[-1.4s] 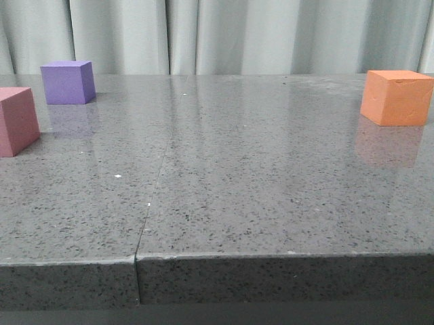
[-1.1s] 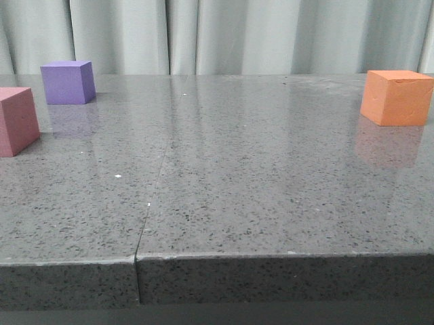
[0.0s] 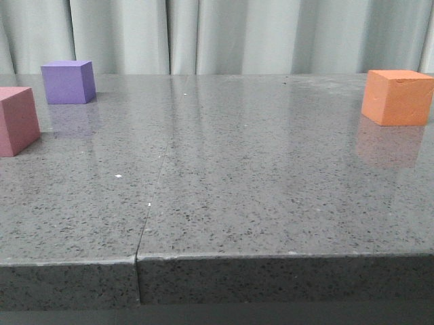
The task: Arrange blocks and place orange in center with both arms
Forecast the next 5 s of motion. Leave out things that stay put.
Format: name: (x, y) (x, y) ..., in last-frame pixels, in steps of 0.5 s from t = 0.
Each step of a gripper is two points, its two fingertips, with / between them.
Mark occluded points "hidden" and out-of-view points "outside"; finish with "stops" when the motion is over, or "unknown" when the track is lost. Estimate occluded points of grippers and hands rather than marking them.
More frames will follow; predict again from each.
orange block: (397, 97) (397, 97) (397, 97) (397, 97) (397, 97) (397, 97) (397, 97) (397, 97) (386, 87) (341, 66) (274, 75)
robot's right gripper: outside outside outside outside outside (381, 54)/(431, 61) (367, 89)/(414, 96) (371, 105)/(406, 109) (365, 103)/(400, 109) (307, 67)/(341, 76) (221, 80)/(257, 89)

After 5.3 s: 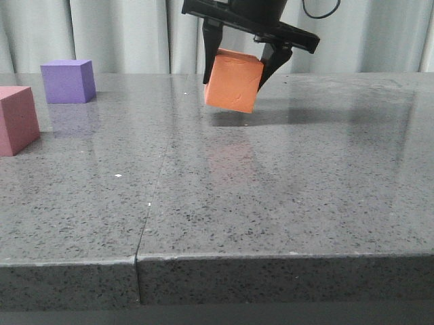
orange block: (233, 81) (232, 88) (232, 95) (231, 99) stops
robot's right gripper: (208, 84)/(243, 95) (208, 90)/(243, 100) (205, 89)/(246, 101) (203, 84)/(246, 97) (201, 39)/(242, 55) outside (316, 11)/(316, 11) (393, 6)/(393, 6) outside outside outside

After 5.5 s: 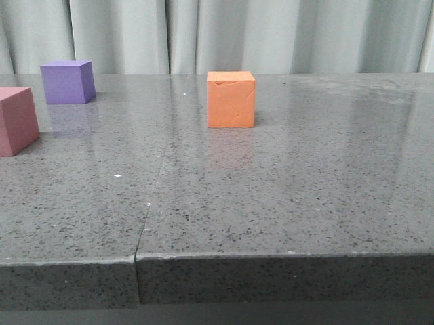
orange block: (231, 99) (231, 99) (231, 99) (231, 99) (231, 99) (231, 99) (231, 99) (231, 99) (231, 99) (231, 98) (229, 69)
robot's left gripper: outside outside outside outside outside outside (203, 10)/(217, 22) (218, 49)/(234, 64) (219, 74)/(234, 90) (221, 86)/(232, 98) (222, 77)/(234, 87)

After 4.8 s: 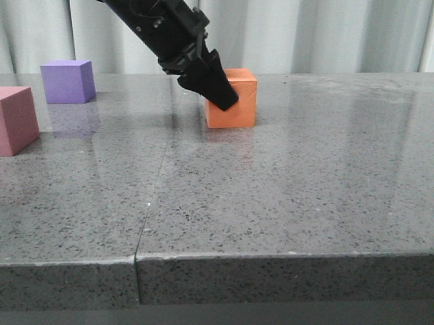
orange block: (231, 97) (227, 26) hidden hidden (25, 56) (29, 69) (34, 85) (37, 95) stops
robot's left gripper: (221, 86)/(231, 97) (214, 17)/(230, 24) outside (11, 1)/(45, 0) outside/(35, 44) (13, 60)/(48, 57) (19, 83)/(53, 80) (10, 87)/(63, 82) outside/(51, 38) outside outside

